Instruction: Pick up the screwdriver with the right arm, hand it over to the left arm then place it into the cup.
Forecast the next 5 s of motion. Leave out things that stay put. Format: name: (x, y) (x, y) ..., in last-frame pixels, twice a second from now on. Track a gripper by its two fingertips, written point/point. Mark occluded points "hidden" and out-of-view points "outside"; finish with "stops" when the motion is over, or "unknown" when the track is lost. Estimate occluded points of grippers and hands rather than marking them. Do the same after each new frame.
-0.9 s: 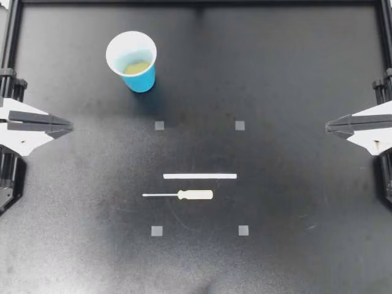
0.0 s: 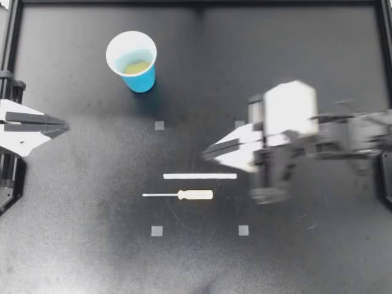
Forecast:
yellow-handled screwdriver: (183, 195) (183, 195) (183, 195) (183, 195) (183, 196) (184, 198) (155, 169) (124, 140) (115, 139) (115, 140) (114, 132)
robot's left gripper: (58, 124)/(57, 129) (60, 128)/(60, 132) (60, 128)/(60, 133) (60, 128)/(60, 133) (60, 128)/(59, 133) (71, 119)/(69, 148) (87, 113)/(83, 157) (89, 111)/(84, 156) (102, 118)/(99, 149) (102, 131)/(101, 133) (102, 132)/(102, 133)
robot's right gripper: (208, 155)/(208, 154) (183, 189)/(185, 161) (185, 206)/(186, 174) (184, 206)/(185, 177) (185, 198)/(185, 189) (187, 198)/(187, 193) (158, 165)/(158, 159) (133, 145)/(133, 139) (123, 143)/(124, 137) (123, 143)/(124, 137) (130, 154)/(136, 110)

